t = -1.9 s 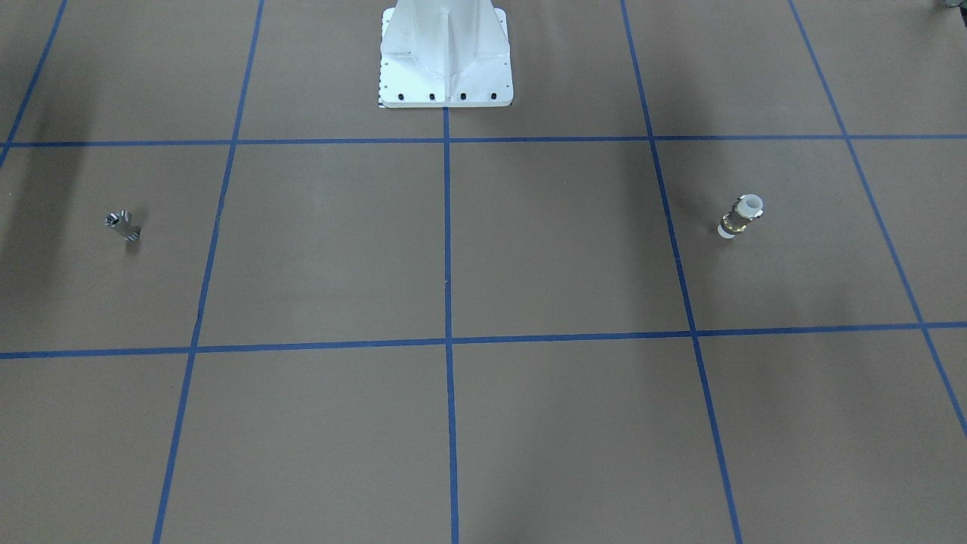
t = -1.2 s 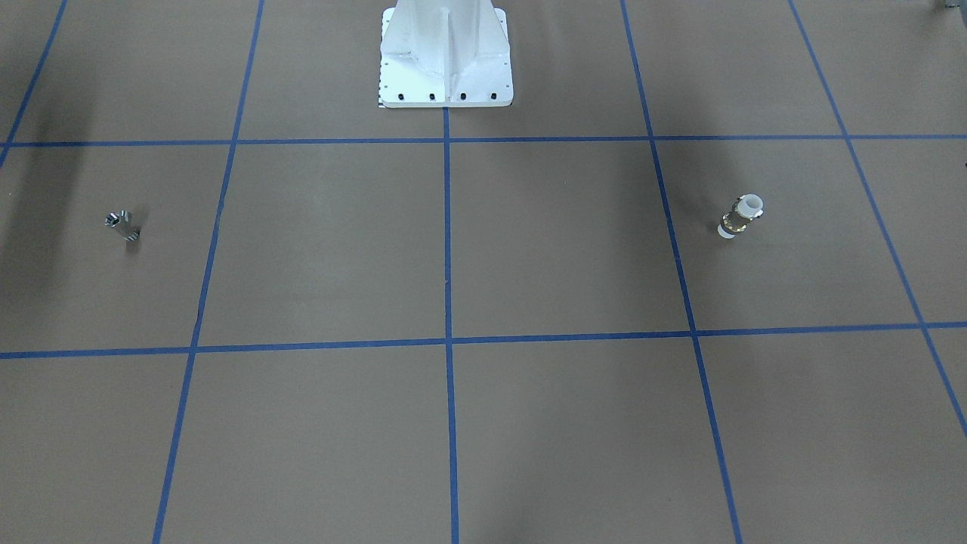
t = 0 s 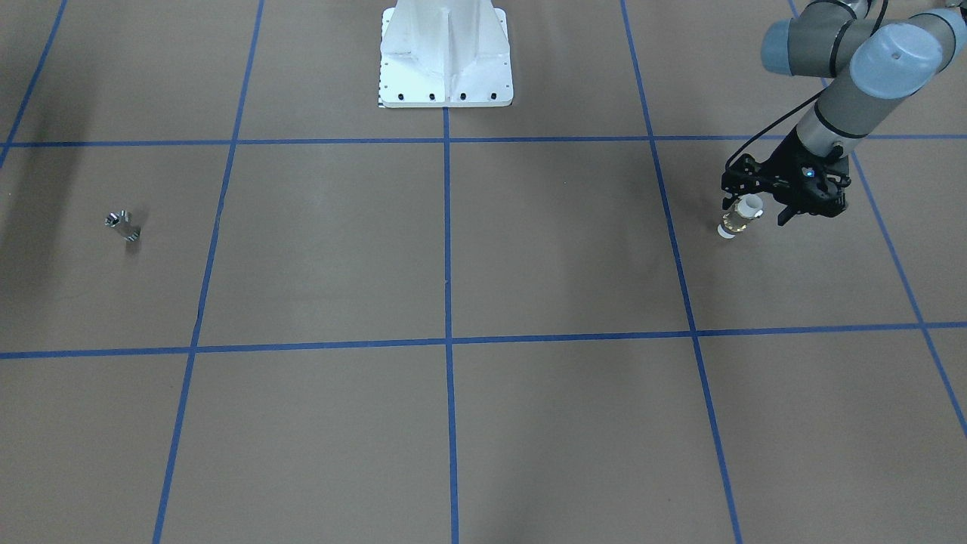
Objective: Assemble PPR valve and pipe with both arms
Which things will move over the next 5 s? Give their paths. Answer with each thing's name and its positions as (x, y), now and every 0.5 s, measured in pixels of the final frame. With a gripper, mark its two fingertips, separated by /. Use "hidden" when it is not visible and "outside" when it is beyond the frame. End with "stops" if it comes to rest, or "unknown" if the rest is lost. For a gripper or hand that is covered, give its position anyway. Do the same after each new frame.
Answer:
white and brass PPR valve: (740, 216) (740, 216) (727, 212) (713, 207) (651, 198) (525, 184) (497, 209) (468, 235) (440, 261) stops
robot's left gripper: (777, 223)/(727, 208) (765, 221)/(716, 207) (762, 219)/(722, 208) (746, 211)/(722, 204) (669, 193)/(643, 190) (537, 181)/(511, 181) (438, 233)/(412, 235) (433, 249)/(408, 252) (452, 258)/(427, 261) (461, 262)/(436, 265) (462, 260)/(434, 263)

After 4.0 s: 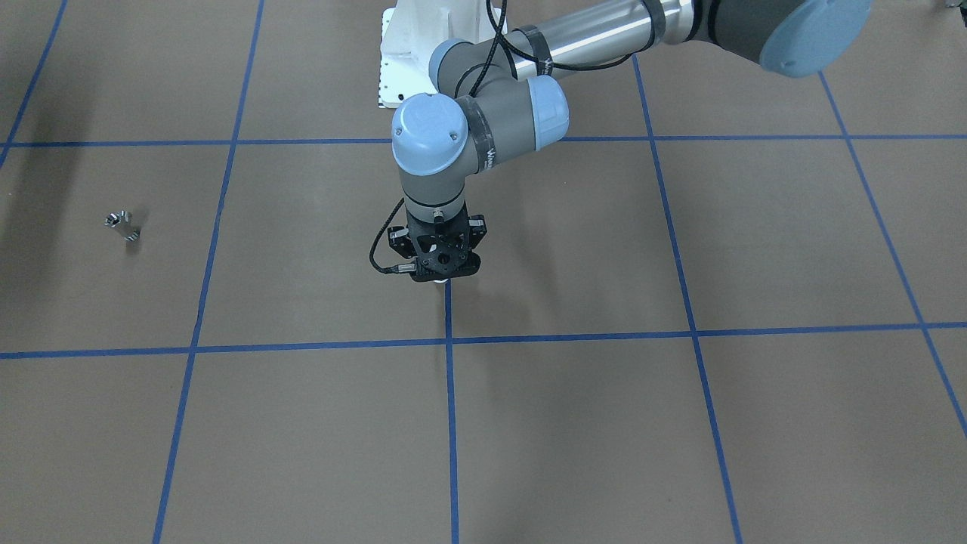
small chrome pipe fitting: (122, 225) (122, 225) (122, 225) (122, 225) (122, 225) (122, 225) (122, 225) (122, 225) (122, 225) (135, 230) (152, 237)
robot's left gripper: (453, 258)/(427, 261) (461, 262)/(436, 265) (462, 260)/(434, 263) (471, 251)/(416, 255) (524, 216)/(467, 211) (649, 188)/(589, 173) (734, 205)/(674, 186) (748, 206)/(688, 188) stops
robot's right gripper: outside outside outside outside outside (3, 206)/outside (92, 223)/(37, 223) (121, 225)/(65, 226) (135, 224)/(85, 226) (124, 227)/(108, 228) (137, 233)/(120, 234)

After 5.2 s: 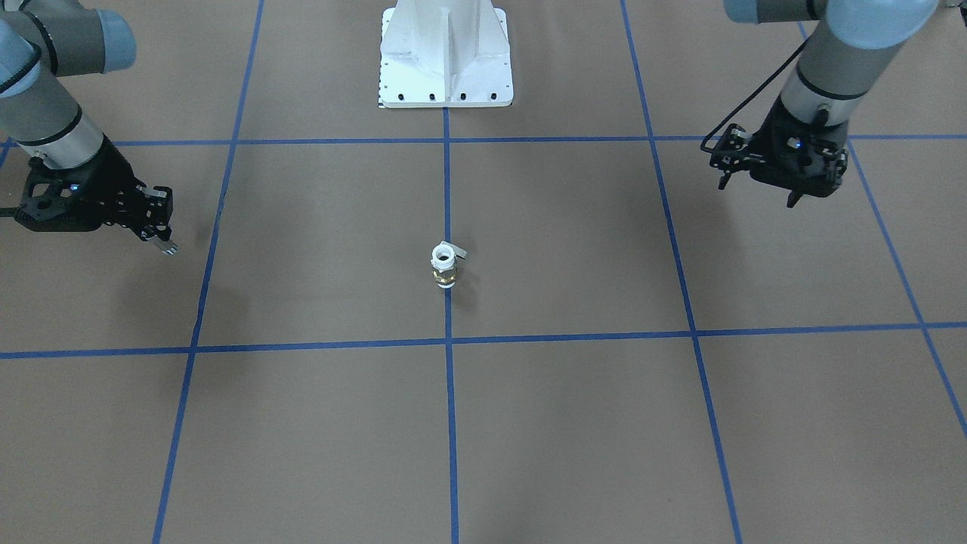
small chrome pipe fitting: (160, 240) (290, 232) (383, 229) (437, 231) (440, 236) (441, 241) stops
robot's left gripper: (785, 204)/(723, 187) (900, 217)/(835, 194) (925, 218)/(859, 195) stops
robot's right gripper: (166, 243)/(149, 242) (301, 241)/(285, 237) (411, 237)/(396, 231) (440, 243)/(425, 237) (444, 250)/(428, 244) (445, 252)/(429, 245) (445, 253)/(429, 246) (446, 253)/(430, 247) (448, 256)/(433, 250) (448, 257)/(432, 251) (455, 259)/(428, 249)

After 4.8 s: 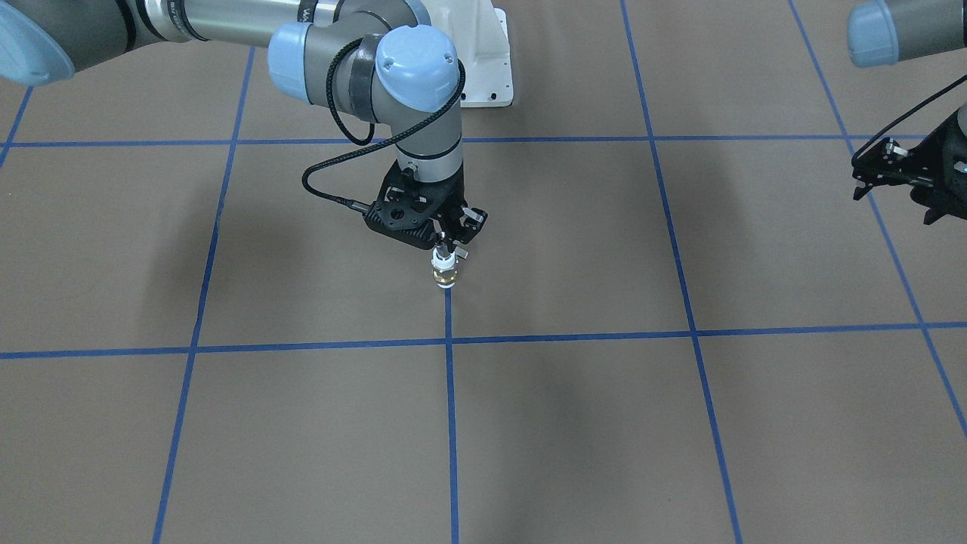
robot's left gripper: (923, 220)/(859, 197) (924, 219)/(859, 197) (924, 219)/(859, 197) (924, 219)/(859, 197) outside/(919, 196) outside outside outside outside outside outside
robot's right gripper: (450, 258)/(431, 250) (463, 261)/(421, 246) (464, 262)/(416, 245) (466, 264)/(410, 246) (387, 280)/(326, 266) (210, 271)/(142, 268) (16, 258)/outside outside outside outside outside

